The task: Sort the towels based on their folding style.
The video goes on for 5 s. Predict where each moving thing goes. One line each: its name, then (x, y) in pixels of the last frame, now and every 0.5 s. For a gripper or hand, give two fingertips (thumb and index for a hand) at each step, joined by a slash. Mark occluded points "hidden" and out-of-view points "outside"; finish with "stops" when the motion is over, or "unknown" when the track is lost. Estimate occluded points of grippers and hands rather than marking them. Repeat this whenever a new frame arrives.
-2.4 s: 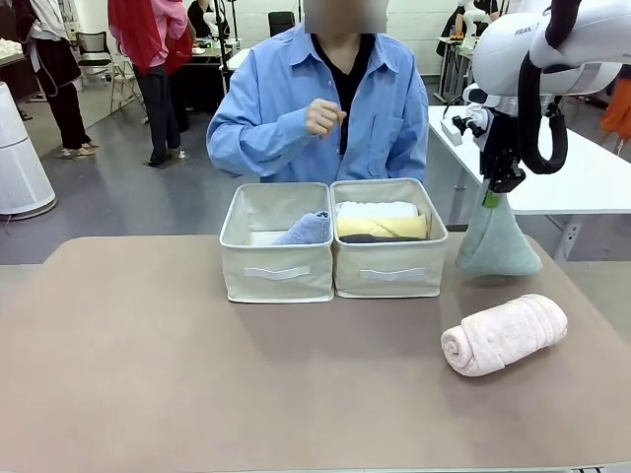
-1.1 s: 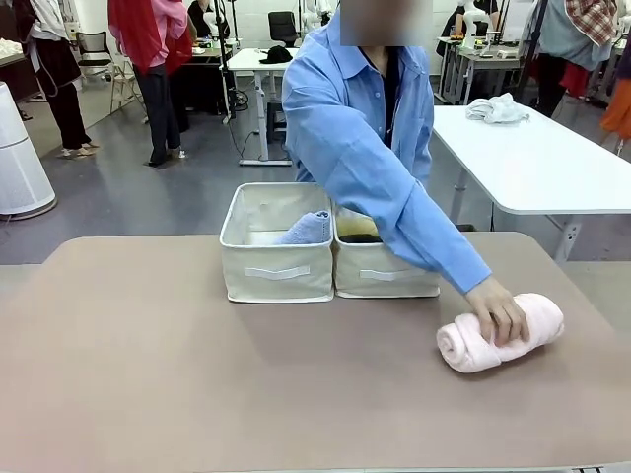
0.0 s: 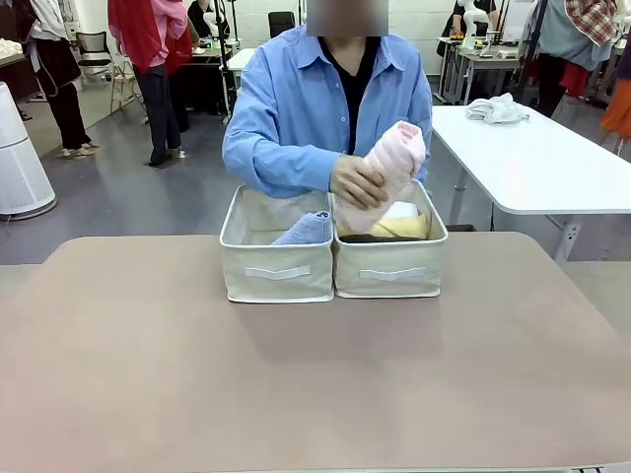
pink rolled towel: (381, 177) (398, 228) (393, 240) hidden hidden hidden hidden hidden hidden hidden hidden
green triangle-folded towel: hidden (615, 232) (594, 223) (594, 221) (594, 219) (594, 219) (471, 179) (419, 168) (367, 156) (319, 147) (256, 159)
hand on the left: (378, 175)/(384, 184) (393, 227)/(400, 242) (398, 236)/(405, 247) (400, 239)/(407, 250) (399, 223)/(403, 239) (290, 172)/(288, 181) outside outside outside outside outside
robot's right gripper: outside outside (600, 159)/(602, 167) (607, 153)/(608, 161) (605, 153)/(607, 161) (604, 153)/(605, 161) (474, 101)/(469, 107) (348, 89)/(345, 96) (343, 89)/(341, 96) (302, 86)/(301, 93) (234, 109)/(236, 115)

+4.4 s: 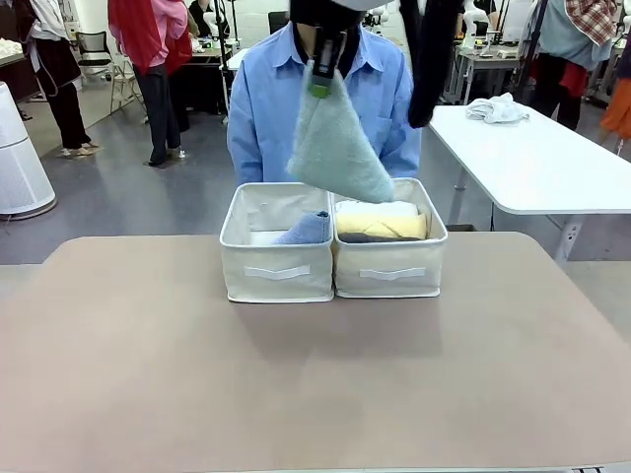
green triangle-folded towel: (335, 146) (255, 154) (259, 181) (259, 185) (259, 188) (268, 208) (270, 217) (270, 222) stops
robot's right gripper: (321, 87)/(320, 94) (241, 102)/(242, 108) (239, 135)/(240, 140) (243, 144)/(243, 149) (240, 144)/(240, 150) (253, 166)/(253, 172) (255, 184)/(255, 189) (258, 188)/(257, 193) (254, 202)/(254, 207) (254, 205)/(251, 216) (253, 203)/(249, 222)

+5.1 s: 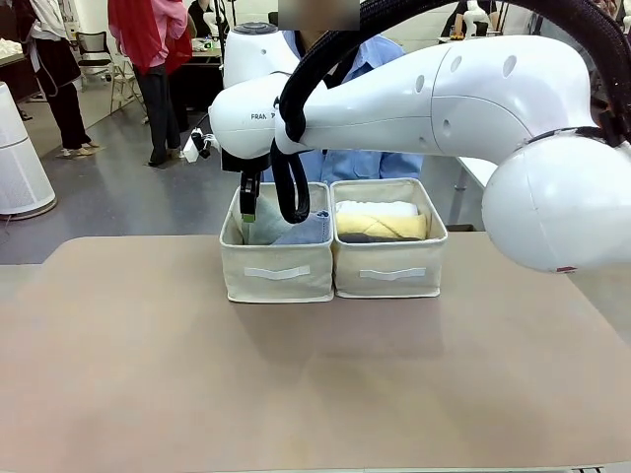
robot's right gripper: (253, 201)/(249, 222) (250, 189)/(245, 217) (249, 178)/(244, 207) (302, 137)/(298, 169) (401, 156)/(390, 192) (409, 157)/(397, 193) (408, 156)/(396, 191) (489, 94)/(480, 122) (565, 120)/(571, 144) (583, 138)/(596, 160) (584, 138)/(598, 160)

